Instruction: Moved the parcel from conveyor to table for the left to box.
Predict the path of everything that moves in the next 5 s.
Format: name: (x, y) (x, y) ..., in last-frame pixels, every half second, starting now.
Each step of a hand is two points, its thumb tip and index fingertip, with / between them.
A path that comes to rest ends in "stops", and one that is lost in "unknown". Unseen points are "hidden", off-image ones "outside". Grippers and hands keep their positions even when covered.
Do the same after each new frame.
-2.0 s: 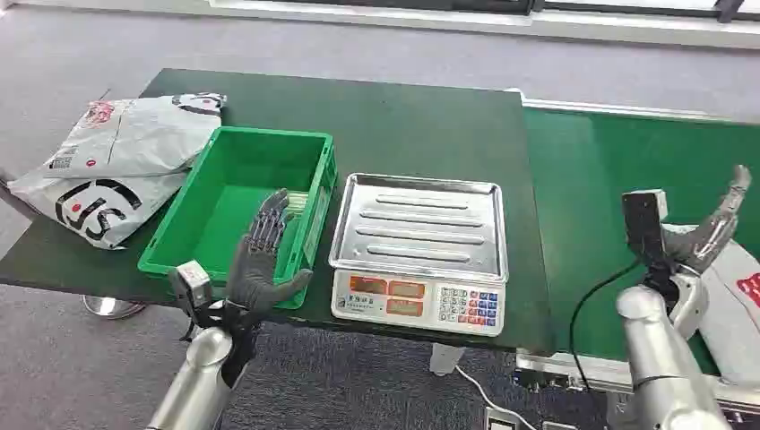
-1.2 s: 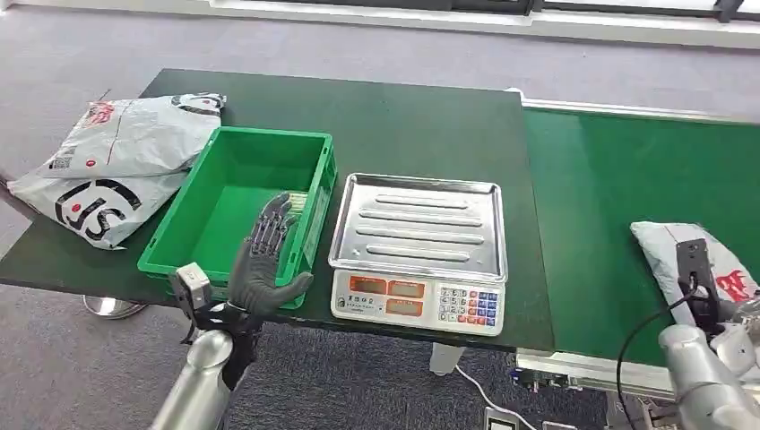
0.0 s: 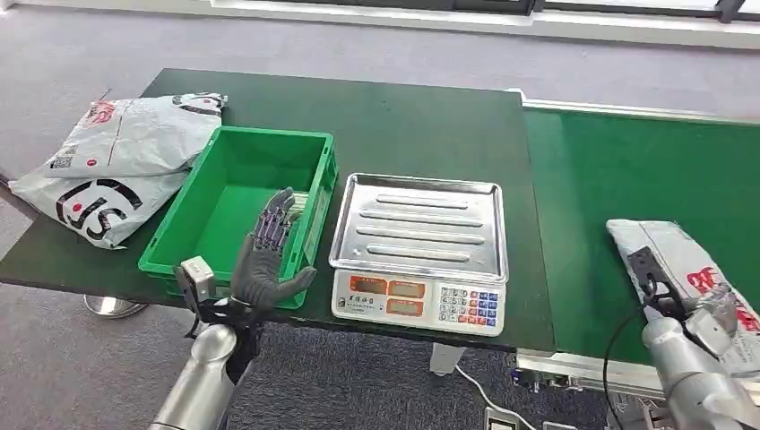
white parcel with red print: (686, 295) (676, 292) (661, 292) (649, 267) (637, 243) (649, 221) (683, 164) (539, 154) (487, 189) (435, 225) (434, 226)
white parcel with red print: hidden hidden hidden hidden hidden hidden hidden (755, 259) (751, 266) (747, 273) (742, 279)
right robot hand: (674, 306)/(727, 292) (653, 306)/(696, 310) (645, 301)/(686, 302) (635, 284)/(669, 281) (624, 268)/(652, 260) (631, 253)/(662, 245) (649, 220)/(691, 212) (548, 236)/(564, 205) (501, 249)/(513, 213) (454, 263)/(463, 221) (452, 268)/(455, 206)

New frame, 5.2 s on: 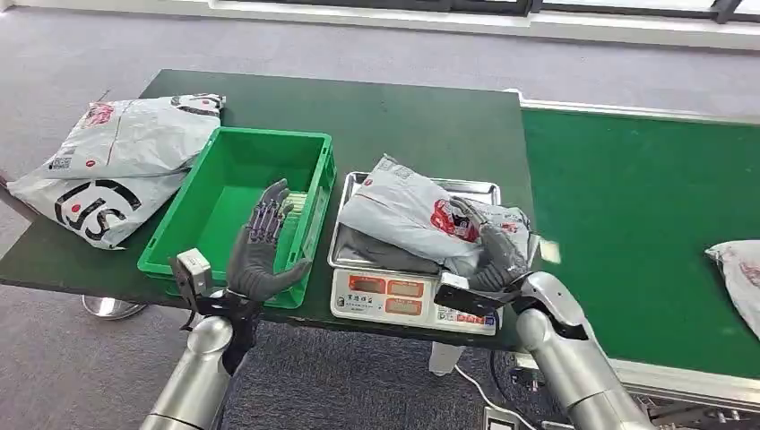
white parcel with red print: (433, 227) (433, 227) (433, 227) (433, 227) (432, 226) (436, 232) (446, 240) (454, 243) stops
white parcel with red print: (740, 282) (735, 287) (730, 291) (726, 295) (721, 299) (715, 301) (709, 303) (702, 303) (695, 303) (686, 304) (677, 304)
left robot hand: (309, 260)/(285, 179) (314, 256)/(288, 176) (322, 248)/(293, 171) (379, 280)/(369, 205) (423, 306)/(430, 235) (428, 295)/(408, 248) (424, 277)/(410, 251) (419, 256)/(400, 206) (430, 267)/(416, 191) (447, 316)/(462, 245) (443, 329)/(473, 278)
right robot hand: (451, 270)/(452, 200) (468, 251)/(493, 163) (494, 226)/(552, 116) (483, 218)/(544, 101) (471, 212)/(533, 88) (466, 211)/(527, 86) (471, 209)/(532, 87) (476, 205)/(539, 87) (479, 197)/(543, 83) (477, 195)/(539, 85) (473, 202)/(534, 94)

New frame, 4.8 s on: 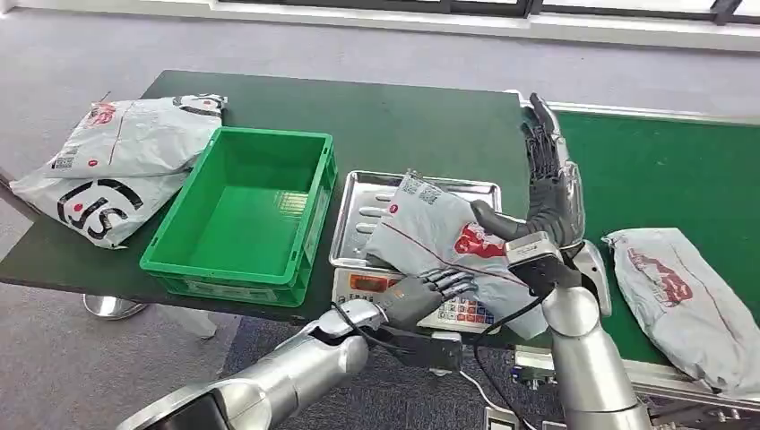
white parcel with red print: (457, 247) (454, 248) (450, 248) (446, 247) (440, 245) (431, 240) (415, 236) (372, 166) (310, 164) (287, 179) (276, 193)
white parcel with red print: (680, 304) (672, 304) (663, 303) (653, 303) (644, 302) (633, 301) (622, 301) (610, 300) (599, 298) (594, 298) (592, 298)
white parcel with red print: hidden hidden hidden hidden (755, 274) (752, 274) (748, 272) (743, 271) (737, 272) (733, 274) (729, 277)
left robot hand: (442, 333)/(474, 285) (444, 324)/(472, 266) (446, 316)/(471, 247) (444, 306)/(465, 238) (440, 294)/(455, 234) (426, 273)/(436, 231) (422, 249)/(425, 228) (374, 183)/(372, 164) (327, 168)/(327, 151) (305, 178)/(295, 153) (288, 190)/(266, 154)
right robot hand: (474, 203)/(534, 95) (473, 200)/(533, 92) (472, 196)/(531, 88) (469, 195)/(527, 87) (465, 195)/(521, 87) (463, 195)/(520, 89) (464, 195)/(522, 93) (465, 190)/(524, 92) (468, 198)/(523, 101) (472, 204)/(526, 108) (476, 208)/(529, 115)

